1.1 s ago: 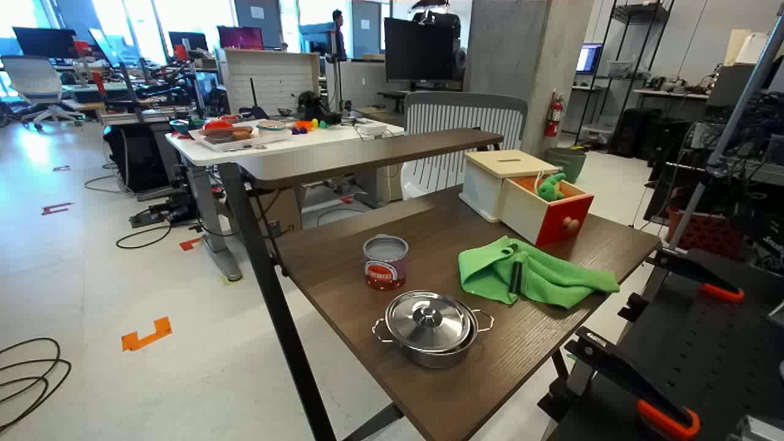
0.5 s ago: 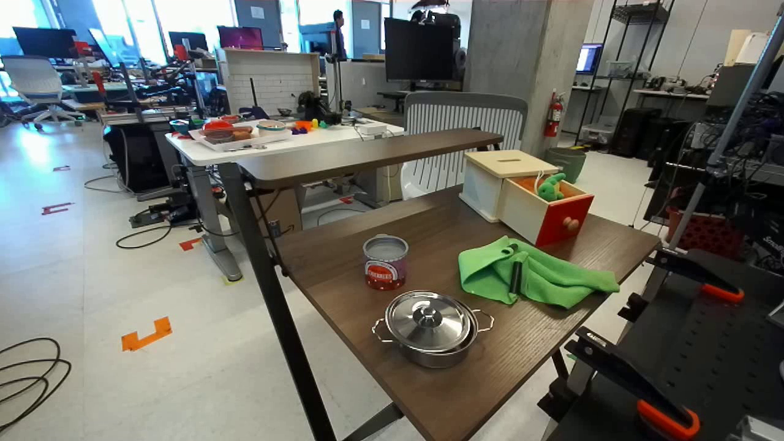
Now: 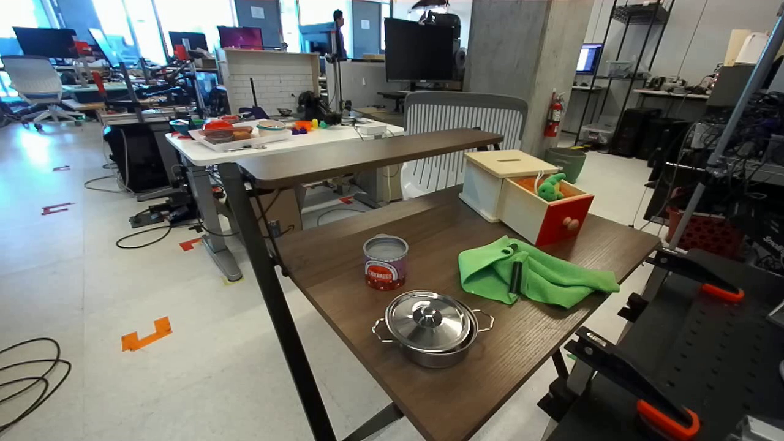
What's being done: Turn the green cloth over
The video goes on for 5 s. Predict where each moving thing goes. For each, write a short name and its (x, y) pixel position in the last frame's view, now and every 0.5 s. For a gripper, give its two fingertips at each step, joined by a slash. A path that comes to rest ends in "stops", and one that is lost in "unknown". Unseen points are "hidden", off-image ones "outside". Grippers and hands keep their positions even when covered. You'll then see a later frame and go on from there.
gripper: outside (698, 45)/(673, 24) (621, 165)/(569, 160) (621, 248)/(559, 246) (587, 245)/(527, 236) (570, 239)/(515, 232) (557, 239)/(507, 235) (533, 249)/(495, 247) (512, 251)/(502, 250) (507, 261)/(505, 261) (479, 221)/(477, 221)

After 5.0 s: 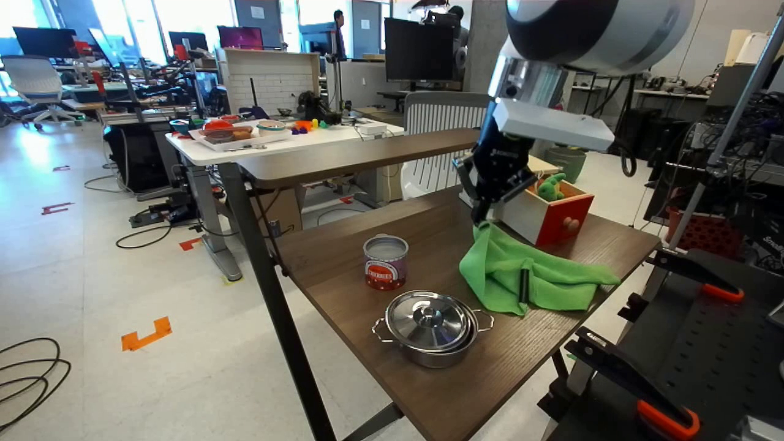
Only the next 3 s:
green cloth: (524, 273) (463, 223) (475, 228) (493, 247) (509, 271) stops
gripper: (479, 221)/(477, 221) (452, 137)/(450, 137) (479, 130)/(477, 129) (528, 205)/(526, 205) (558, 264)/(555, 264) (577, 255)/(548, 260) (584, 240)/(539, 247)

